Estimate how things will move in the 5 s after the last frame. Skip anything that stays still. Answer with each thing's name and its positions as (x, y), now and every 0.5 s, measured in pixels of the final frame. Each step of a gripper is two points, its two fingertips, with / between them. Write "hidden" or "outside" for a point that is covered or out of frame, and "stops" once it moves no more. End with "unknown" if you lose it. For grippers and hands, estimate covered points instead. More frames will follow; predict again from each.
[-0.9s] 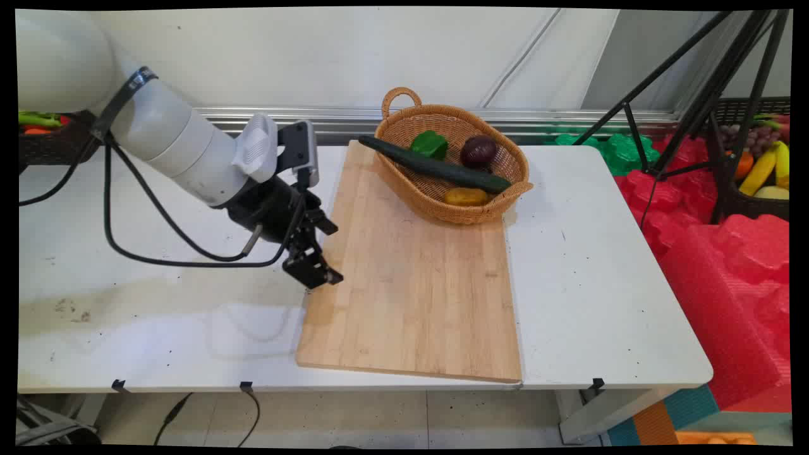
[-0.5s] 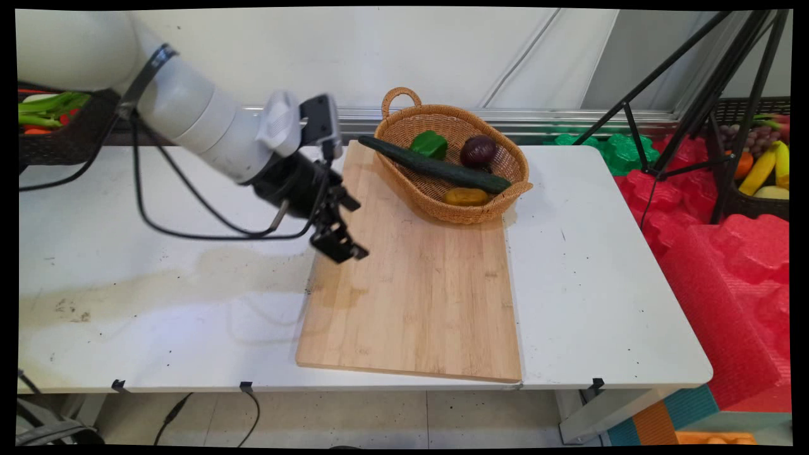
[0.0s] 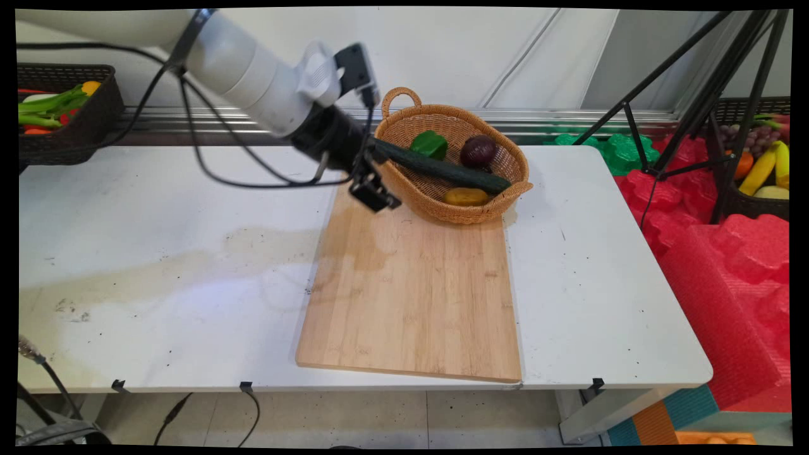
long green cucumber: (435, 167) (435, 167) (435, 167) (435, 167) (435, 167) (434, 166) (431, 156) (423, 146) (409, 162) (401, 196) (404, 234)
black robot gripper: (399, 203)/(387, 158) (414, 190)/(404, 151) (429, 176)/(422, 144) (441, 173)/(438, 144) (438, 184)/(442, 157) (434, 178)/(439, 163) (431, 166)/(436, 151) (424, 157)/(429, 140) (416, 173)/(417, 155) (410, 207)/(406, 188) (419, 243)/(411, 224)

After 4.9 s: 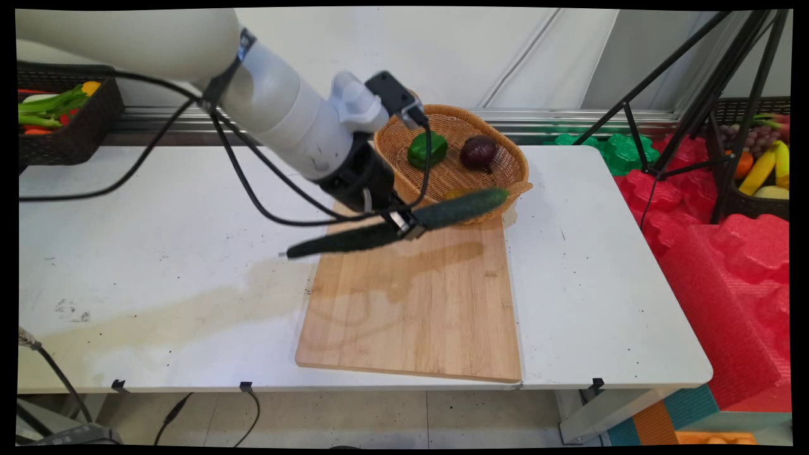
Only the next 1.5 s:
long green cucumber: (401, 226) (414, 255) (424, 271) (428, 283)
black robot gripper: (415, 236)/(407, 217) (431, 260)/(421, 242) (442, 274)/(432, 257) (447, 287)/(437, 270)

